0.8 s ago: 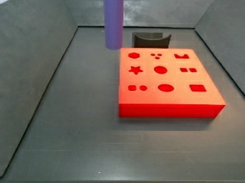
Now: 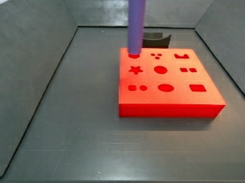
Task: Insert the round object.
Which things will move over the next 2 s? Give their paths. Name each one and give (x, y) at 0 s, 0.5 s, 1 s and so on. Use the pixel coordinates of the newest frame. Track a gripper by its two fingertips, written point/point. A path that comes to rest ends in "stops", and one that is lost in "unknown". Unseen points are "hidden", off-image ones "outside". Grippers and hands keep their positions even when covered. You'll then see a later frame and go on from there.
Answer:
purple cylinder: (136, 20) (148, 23) (160, 27) (161, 35) (163, 44)
robot gripper: outside outside (154, 10)/(173, 9) (155, 22)/(174, 20) (157, 34)/(175, 32)

